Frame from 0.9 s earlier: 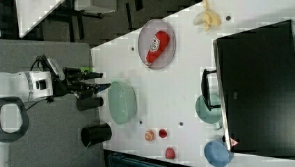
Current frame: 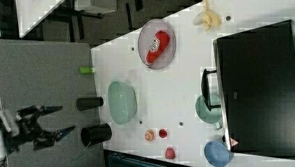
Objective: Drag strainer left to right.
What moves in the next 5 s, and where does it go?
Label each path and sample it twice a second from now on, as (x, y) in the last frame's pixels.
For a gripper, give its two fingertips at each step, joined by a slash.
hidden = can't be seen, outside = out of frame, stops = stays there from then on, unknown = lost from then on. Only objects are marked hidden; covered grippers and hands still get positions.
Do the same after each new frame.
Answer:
green oval strainer: (122, 102) (122, 102) (122, 102) (124, 103) (126, 103) (129, 101) (136, 100) (146, 98) (156, 97) (166, 97) (169, 97)
black robot gripper: (63, 107)/(76, 126) (88, 109)/(94, 127) (108, 108)/(110, 124) (118, 101)/(121, 117) (130, 94)/(134, 111) (133, 94)/(136, 112) (140, 93)/(142, 111) (152, 90)/(154, 109) (163, 88)/(165, 108) (173, 87)/(176, 109) (167, 87)/(171, 108)

